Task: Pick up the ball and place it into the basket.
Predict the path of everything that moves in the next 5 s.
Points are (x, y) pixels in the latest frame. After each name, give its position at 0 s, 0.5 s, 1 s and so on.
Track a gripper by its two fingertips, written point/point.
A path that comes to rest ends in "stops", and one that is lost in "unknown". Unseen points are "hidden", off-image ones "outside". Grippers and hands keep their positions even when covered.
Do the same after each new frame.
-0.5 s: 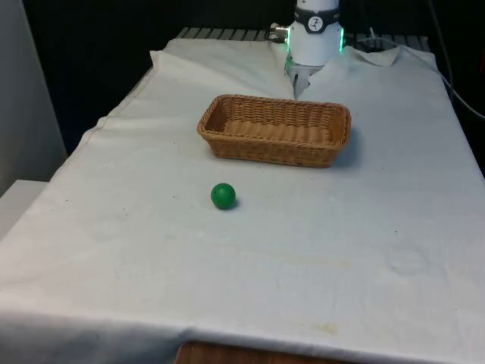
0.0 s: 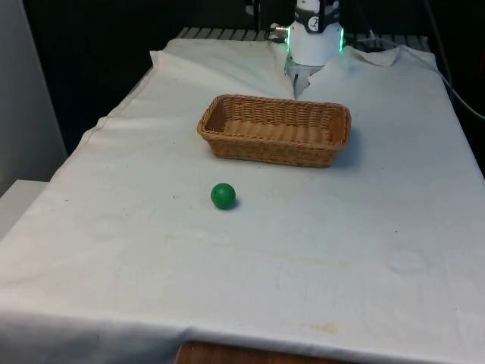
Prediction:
green ball: (223, 196) (223, 196) (223, 196) (223, 196) (223, 196) (223, 196) (223, 196) (223, 196) (223, 196) (221, 195) (224, 161)
black robot gripper: (256, 27)/(321, 28) (236, 58)/(299, 60) (216, 89)/(277, 91) (205, 124)/(264, 124) (197, 153)/(253, 155) (196, 176)/(250, 178) (192, 186)/(245, 189) (193, 196)/(246, 198) (203, 202)/(239, 203) (207, 202)/(235, 203) (210, 169)/(239, 170)

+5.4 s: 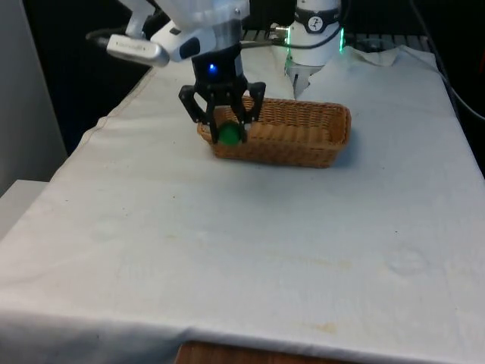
green ball: (230, 133) (239, 103) (243, 85) (247, 83) (256, 98) (263, 109) (266, 123) (275, 126) (267, 118) (253, 117) (255, 118)
black robot gripper: (215, 142)/(244, 141) (225, 113)/(254, 111) (229, 96)/(258, 93) (233, 93)/(261, 91) (243, 106)/(269, 105) (251, 117)/(276, 116) (253, 130)/(278, 130) (244, 125)/(286, 127) (244, 118)/(290, 120) (248, 100)/(295, 98) (249, 83)/(299, 80)

